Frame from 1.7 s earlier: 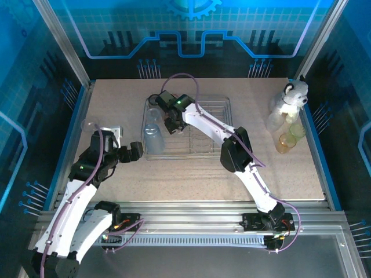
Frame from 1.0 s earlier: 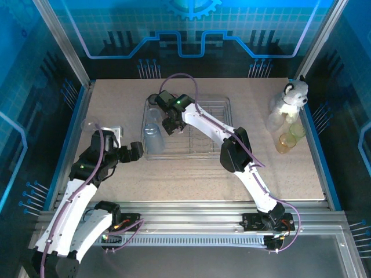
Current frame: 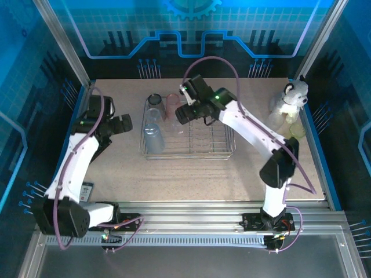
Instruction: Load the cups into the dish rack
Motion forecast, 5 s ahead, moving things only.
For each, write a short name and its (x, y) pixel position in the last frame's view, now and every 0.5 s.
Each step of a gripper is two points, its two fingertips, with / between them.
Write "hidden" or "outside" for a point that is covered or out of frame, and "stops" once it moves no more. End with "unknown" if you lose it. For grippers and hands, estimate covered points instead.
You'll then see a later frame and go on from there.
clear faceted cup: hidden hidden hidden (93, 128) (93, 128) (94, 127) (108, 113) (131, 105) (152, 103) (157, 105) (156, 106)
robot's left gripper: (103, 128)/(126, 123) (91, 123)/(112, 119) (92, 113)/(109, 110) (92, 119)/(107, 117) (95, 123)/(101, 122) (99, 123)/(100, 123) (109, 106)/(109, 106) (127, 102)/(127, 102) (147, 102)/(147, 101) stops
robot's right gripper: (182, 116)/(198, 108) (207, 129)/(224, 121) (205, 132)/(221, 125) (204, 133)/(220, 126) (205, 134)/(220, 127) (206, 134)/(222, 127) (218, 128)/(239, 123) (217, 105)/(237, 104) (186, 97)/(198, 98) (165, 96)/(175, 98) (157, 99)/(166, 100)

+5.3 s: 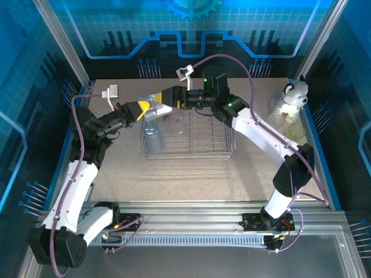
clear faceted cup: (156, 107) (157, 110) (161, 115) (176, 124) (179, 135) (179, 140) (178, 142) stops
robot's left gripper: (148, 104)/(148, 104) (148, 105)/(148, 103) (142, 116)/(149, 109) (110, 130)/(130, 126) (108, 138)/(129, 135) (109, 140)/(130, 137) (110, 140)/(130, 138) (110, 140)/(131, 138) (111, 138)/(131, 136) (113, 135)/(133, 132) (115, 133)/(133, 128)
robot's right gripper: (157, 99)/(164, 101) (157, 100)/(163, 102) (161, 104)/(169, 104) (173, 117)/(184, 114) (173, 132)/(184, 127) (172, 136)/(183, 130) (174, 140)/(184, 133) (170, 143)/(182, 133) (168, 145)/(182, 134) (168, 136)/(184, 126) (200, 126)/(218, 119)

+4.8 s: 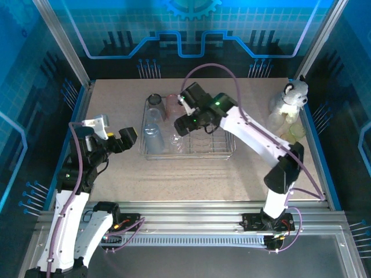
frosted white cup: (274, 123) (274, 123) (274, 123) (274, 123) (274, 123) (274, 122) (272, 119) (257, 108) (236, 98) (226, 97) (216, 97)
robot's left gripper: (113, 134)/(133, 129) (116, 130)/(134, 125) (117, 129)/(135, 124) (118, 130)/(136, 124) (120, 128)/(137, 122) (121, 128)/(138, 121) (121, 129)/(136, 121) (142, 121)/(154, 114) (187, 106)/(194, 103) (200, 98)/(206, 97) (199, 97)/(206, 97)
robot's right gripper: (181, 128)/(198, 119) (235, 125)/(254, 123) (258, 124)/(275, 125) (261, 121)/(276, 121) (263, 123)/(273, 123) (268, 122)/(268, 122) (264, 117)/(265, 117) (252, 105)/(252, 105) (234, 93)/(234, 93) (220, 92)/(220, 92) (212, 92)/(212, 92)

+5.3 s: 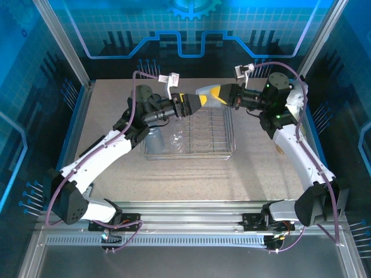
frosted white cup: (210, 96) (208, 98) (205, 99) (202, 102) (201, 104) (196, 106) (188, 110) (182, 114) (180, 117) (180, 119) (179, 120)
robot's left gripper: (197, 97)/(206, 98) (189, 99)/(202, 100) (193, 101)/(202, 102) (196, 103)/(203, 105) (197, 103)/(202, 105) (194, 106)/(200, 107) (181, 109)/(190, 110) (175, 115)/(184, 116) (173, 117)/(183, 118) (173, 118)/(183, 120) (172, 120)/(181, 121)
robot's right gripper: (211, 92)/(211, 92) (208, 95)/(208, 96) (207, 95)/(207, 95) (202, 99)/(202, 99) (201, 99)/(202, 101) (205, 98)/(209, 101) (227, 109)/(235, 111) (230, 124)/(237, 124) (231, 130)/(236, 130) (233, 132)/(233, 132) (231, 134)/(231, 134)

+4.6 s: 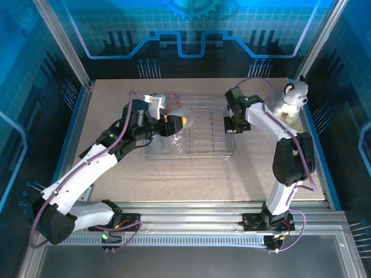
wire dish rack: (187, 127) (183, 131) (179, 135) (174, 138) (170, 141) stops
clear faceted cup: (177, 143) (171, 146) (166, 150) (160, 153) (156, 156) stops
frosted white cup: (180, 119) (179, 121) (178, 122) (177, 124) (176, 126) (182, 125) (191, 126) (201, 128) stops
pink cup: (174, 107) (170, 110) (166, 113) (161, 116) hidden hidden hidden (157, 119) stops
tall light blue cup: (154, 139) (149, 142) (144, 144) (139, 147) (135, 150) (134, 151) (134, 151) (134, 151) hidden hidden (134, 151)
robot's left gripper: (173, 119)/(183, 120) (171, 120)/(181, 121) (170, 123)/(180, 123) (169, 124)/(179, 125) (167, 126)/(178, 127) (170, 126)/(181, 126) (185, 122)/(196, 125) (194, 126)/(205, 130) (194, 127)/(204, 132) (196, 127)/(206, 132) (195, 124)/(207, 131)
robot's right gripper: (233, 132)/(233, 132) (230, 136)/(230, 136) (223, 142)/(223, 142) (218, 145)/(218, 145) (215, 148)/(215, 148) (209, 149)/(218, 145) (228, 139)/(238, 138) (238, 148)/(247, 147) stops

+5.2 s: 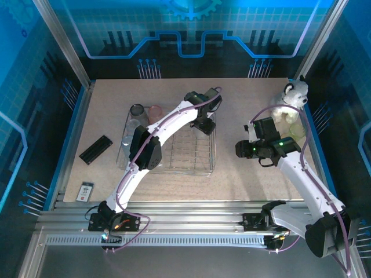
amber cup: hidden hidden hidden (286, 143) (286, 143) (285, 143) (283, 142) (277, 132) (250, 112) (222, 102) (202, 101)
robot's left gripper: (193, 123)/(206, 131) (189, 120)/(206, 130) (186, 114)/(205, 123) (175, 121)/(195, 126) (181, 128)/(199, 131) (182, 128)/(199, 130) (182, 129)/(199, 131) (171, 126)/(189, 125) (172, 116)/(188, 115) (182, 112)/(192, 112) (188, 112)/(197, 110)
robot's right gripper: (239, 149)/(248, 149) (238, 149)/(248, 149) (247, 145)/(257, 146) (266, 138)/(276, 141) (274, 138)/(285, 141) (275, 141)/(283, 142) (276, 141)/(279, 141) (271, 137)/(271, 137) (246, 107)/(246, 107) (221, 97)/(221, 97) (207, 99)/(207, 99)

